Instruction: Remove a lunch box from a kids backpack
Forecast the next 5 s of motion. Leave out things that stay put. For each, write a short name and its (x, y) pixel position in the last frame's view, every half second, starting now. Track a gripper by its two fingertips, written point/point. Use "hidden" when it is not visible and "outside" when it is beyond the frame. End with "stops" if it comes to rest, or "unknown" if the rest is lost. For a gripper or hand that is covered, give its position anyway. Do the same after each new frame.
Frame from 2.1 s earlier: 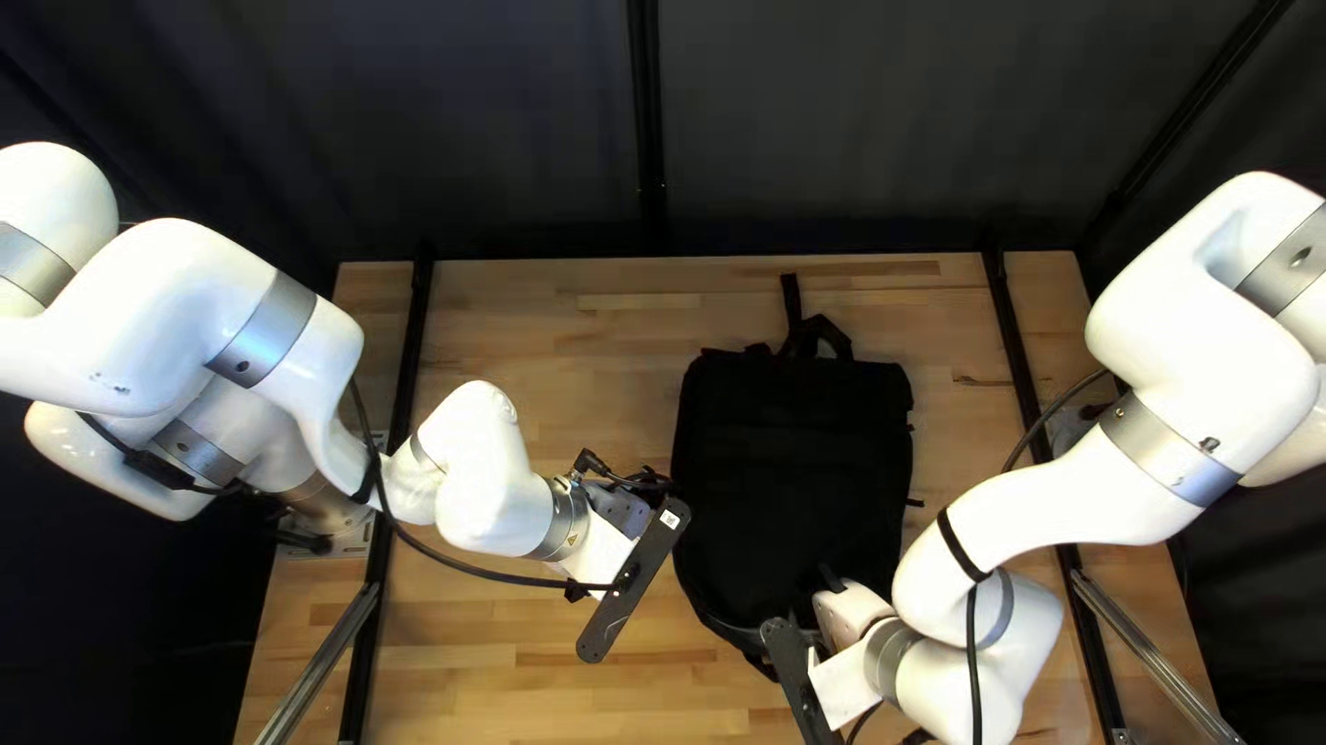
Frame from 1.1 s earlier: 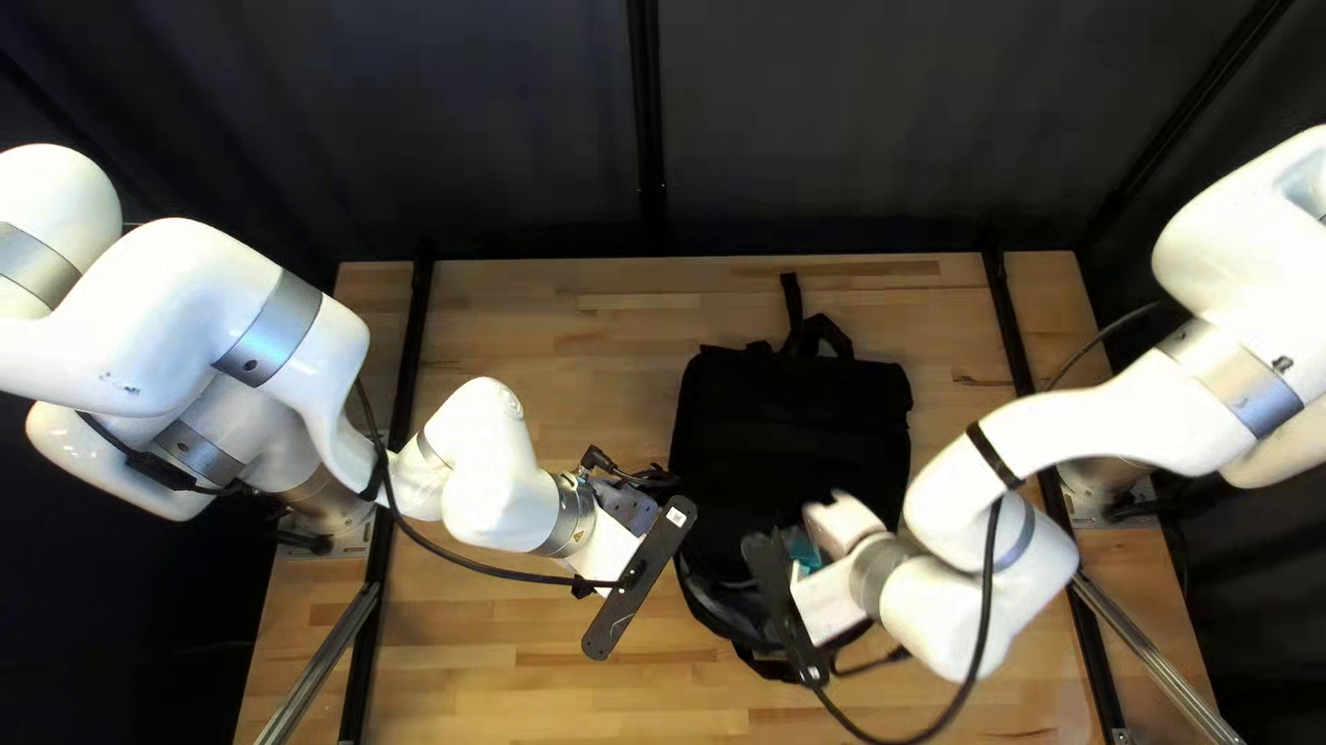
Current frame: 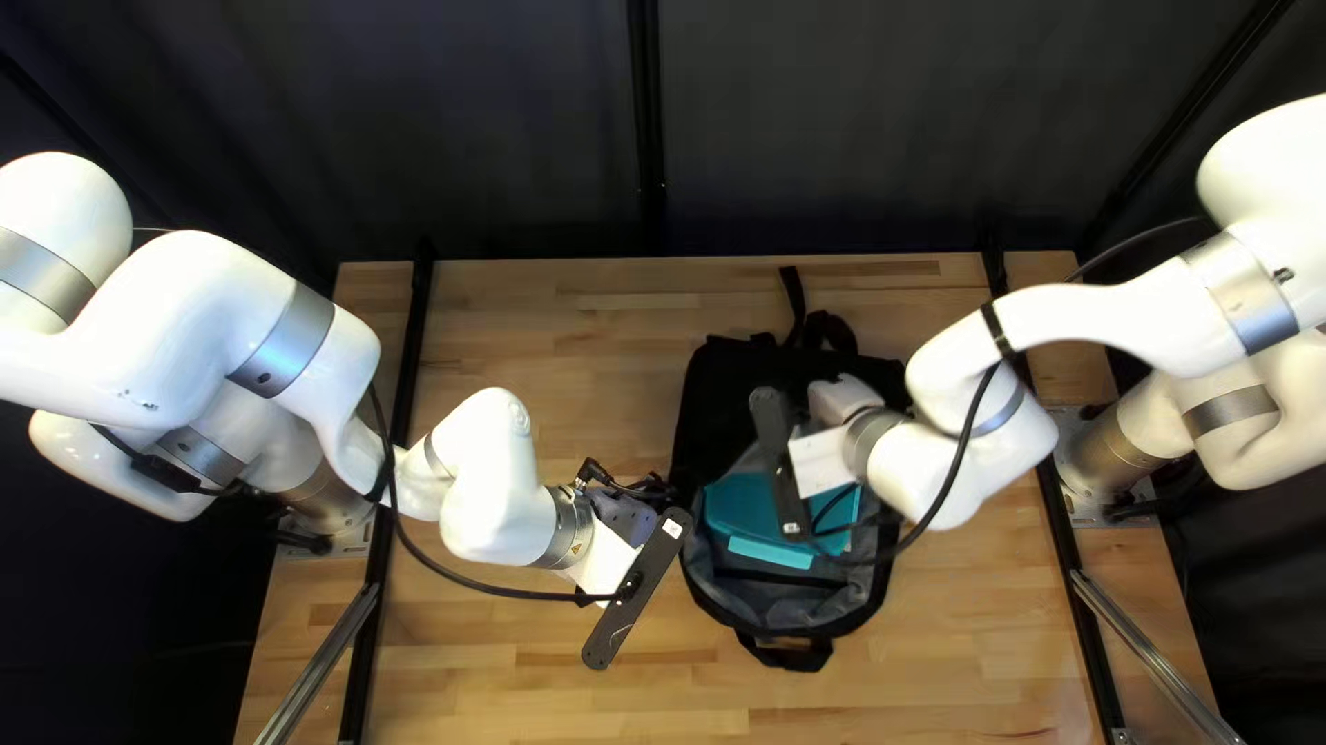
black backpack with gray lining: (789, 493) (791, 485) (791, 482) (788, 468) (781, 461) stops
teal lunch box: (785, 480) (789, 468) (789, 466) (785, 454) (781, 447) stops
robot's left gripper: (669, 515)/(632, 578) (660, 534)/(624, 597) (674, 563)/(636, 628) (673, 572)/(633, 636) (700, 557)/(661, 623) (733, 530)/(704, 592) (771, 491)/(749, 551) (778, 485)/(759, 545) (782, 482)/(764, 541) (776, 465)/(758, 525) (772, 468)/(753, 529)
robot's right gripper: (805, 400)/(805, 400) (806, 373)/(806, 373) (807, 356)/(807, 356) (786, 317)/(786, 317) (771, 319)/(771, 319) (767, 320)/(767, 320) (764, 323)/(764, 323) (759, 325)/(759, 325) stops

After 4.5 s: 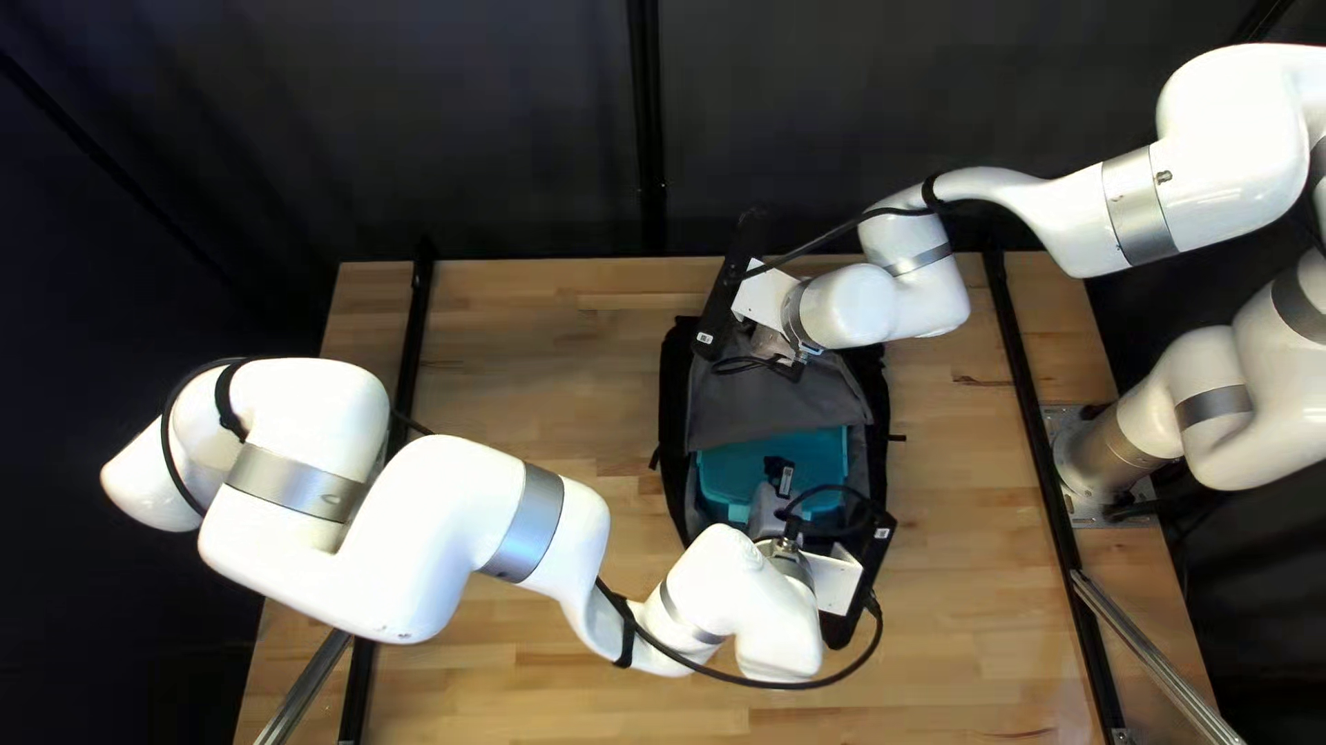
black backpack with gray lining: (773, 459) (772, 458) (771, 457) (770, 456) (763, 455) (756, 453) (752, 450) (748, 447) (758, 443) (767, 438) (775, 437)
teal lunch box: (773, 445) (772, 444) (771, 443) (771, 443) (764, 456) (737, 466) (701, 466) (665, 464) (610, 422) (554, 379) (523, 326)
robot's left gripper: (776, 465)/(758, 525) (771, 469)/(752, 529) (766, 493)/(763, 506) (762, 507)/(762, 507) (757, 506)/(757, 506) (736, 510)/(736, 510) (713, 499)/(713, 499) (665, 436)/(665, 436) (614, 424)/(614, 424) (557, 363)/(557, 363) (524, 290)/(524, 290)
robot's right gripper: (756, 327)/(756, 327) (752, 327)/(752, 327) (749, 327)/(749, 327) (746, 325)/(746, 325) (745, 319)/(745, 319) (738, 319)/(738, 319) (747, 321)/(747, 321) (768, 327)/(768, 327) (791, 324)/(791, 324) (810, 329)/(810, 329) (826, 346)/(826, 346)

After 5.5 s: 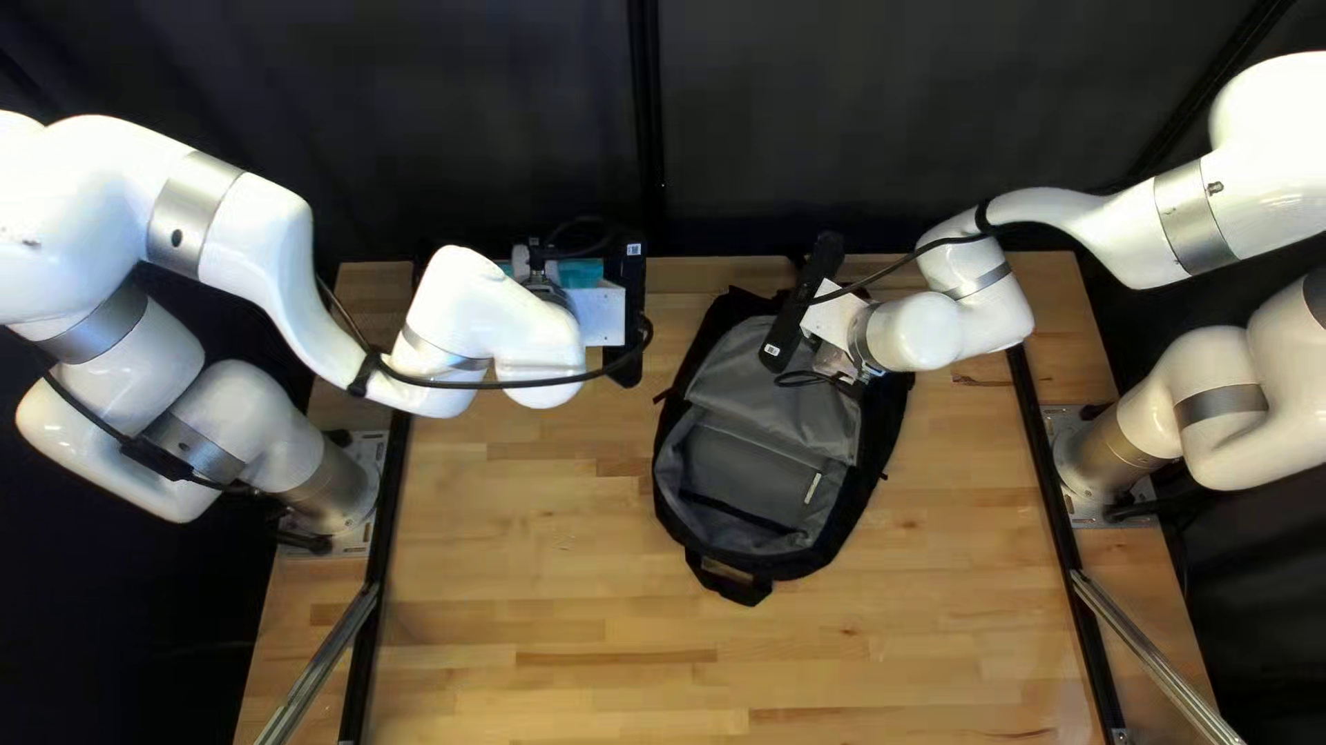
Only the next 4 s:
teal lunch box: (537, 308) (547, 341) (559, 371) (562, 390) (559, 398) stops
robot's left gripper: (534, 270)/(534, 270) (548, 323)/(548, 323) (560, 390)/(560, 390) (565, 438)/(565, 438) (555, 436)/(573, 500) stops
robot's right gripper: (819, 344)/(819, 344) (820, 344)/(820, 344) (818, 344)/(818, 344) (822, 348)/(822, 348) (820, 351)/(820, 351) (824, 348)/(824, 348) (827, 346)/(827, 346) (819, 378)/(845, 319) (839, 390)/(865, 323)

